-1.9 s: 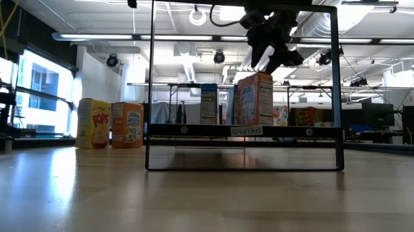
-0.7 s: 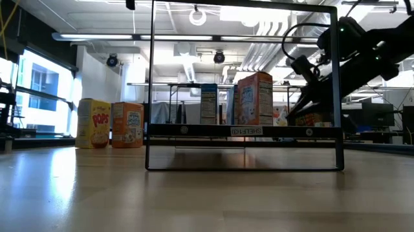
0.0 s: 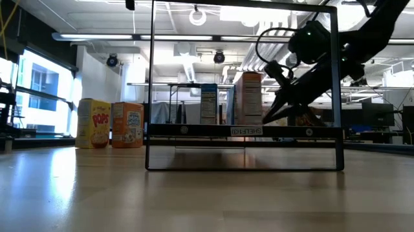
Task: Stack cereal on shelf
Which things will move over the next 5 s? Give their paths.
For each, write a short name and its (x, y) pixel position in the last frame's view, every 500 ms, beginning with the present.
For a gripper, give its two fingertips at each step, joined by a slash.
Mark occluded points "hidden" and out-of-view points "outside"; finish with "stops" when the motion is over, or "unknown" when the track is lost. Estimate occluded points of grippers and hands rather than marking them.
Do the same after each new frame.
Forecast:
orange Mini-Wheats cereal box: (127, 125) (127, 125) (127, 125) (127, 125) (127, 125) (127, 125) (127, 125) (129, 125) (131, 125) (155, 104) (179, 82)
robot's left gripper: outside outside outside outside (137, 60)/(147, 56) (132, 100)/(144, 98) (128, 106)/(140, 105) (124, 113)/(137, 112) (128, 113)/(137, 112) (138, 71)/(145, 66) (172, 56)/(180, 48)
robot's right gripper: (262, 122)/(262, 122) (259, 120)/(259, 120) (257, 116)/(257, 116) (255, 104)/(255, 104) (267, 80)/(267, 80) (269, 83)/(269, 83) stops

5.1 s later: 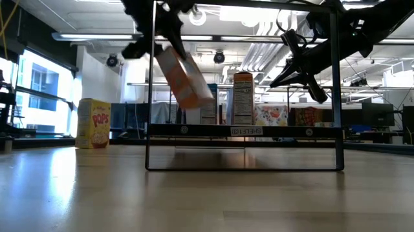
orange Mini-Wheats cereal box: (184, 78) (197, 90) (195, 94) (193, 97) (192, 99) (193, 100) (196, 100) (198, 100) (198, 100) (201, 100) (203, 101)
robot's left gripper: (175, 68)/(184, 60) (188, 82)/(197, 74) (190, 81)/(199, 74) (184, 85)/(193, 79) (182, 87)/(195, 79) (186, 86)/(201, 75) (190, 78)/(205, 65) (164, 52)/(176, 41) (159, 53)/(162, 42) (174, 105)/(174, 105) (193, 115)/(193, 115)

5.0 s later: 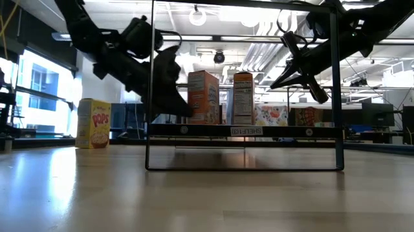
robot's left gripper: (193, 115)/(193, 115) (204, 104)/(204, 104) (185, 33)/(185, 33) (153, 10)/(153, 10) (151, 10)/(151, 10) (151, 10)/(151, 10) (151, 8)/(151, 8) stops
robot's right gripper: (271, 87)/(271, 87) (270, 86)/(270, 86) (270, 86)/(270, 86) (257, 49)/(257, 49) outside outside outside outside outside outside outside

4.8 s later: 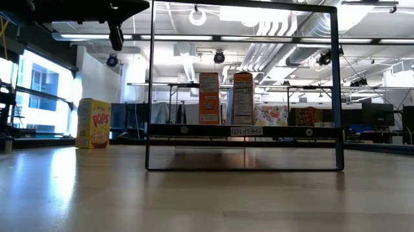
robot's left gripper: (150, 5)/(150, 5) (151, 7)/(151, 7) (151, 9)/(151, 9) (151, 8)/(151, 8) (151, 8)/(151, 8) (151, 8)/(151, 8) (151, 9)/(151, 9) (151, 9)/(151, 9) (151, 9)/(151, 9) (151, 7)/(151, 7) outside
robot's right gripper: outside outside outside outside outside outside outside outside outside outside (273, 39)/(281, 46)

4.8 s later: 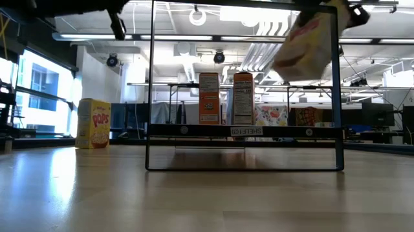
yellow Corn Pops cereal box: (310, 39) (280, 63) (266, 84) (274, 93) (269, 95) (258, 96) stops
robot's left gripper: outside outside outside outside outside outside outside outside outside outside (139, 48)/(145, 32)
robot's right gripper: (304, 28)/(312, 35) (258, 57)/(266, 63) (269, 71)/(278, 76) (269, 80)/(278, 83) (265, 78)/(276, 83) (249, 68)/(270, 79) (255, 64)/(279, 79) (304, 39)/(325, 50) (344, 46)/(361, 54) (300, 13)/(307, 39) outside/(300, 25)

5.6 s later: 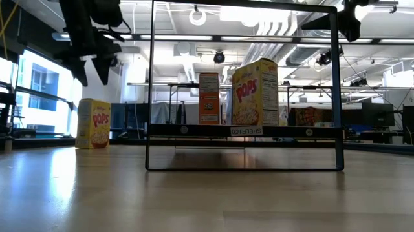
yellow Corn Pops cereal box: (93, 124) (93, 124) (95, 122) (106, 104) (126, 68) (146, 35) (189, 47) (205, 81) (210, 93) (214, 96) (214, 96)
robot's left gripper: (87, 86)/(106, 85) (88, 108)/(107, 106) (83, 115)/(100, 115) (98, 101)/(105, 99) (127, 46)/(131, 40) (151, 14)/(150, 4) (190, 33)/(183, 30) (207, 72)/(199, 72) (215, 72)/(203, 74) (214, 56)/(201, 58) (192, 18)/(193, 3)
robot's right gripper: outside/(300, 26) (295, 1)/(301, 28) (296, 4)/(301, 30) (296, 4)/(302, 31) (296, 4)/(302, 31) (296, 10)/(303, 36) (292, 18)/(300, 43) (291, 19)/(300, 44) (291, 20)/(300, 44) (291, 20)/(300, 45) (288, 16)/(298, 40)

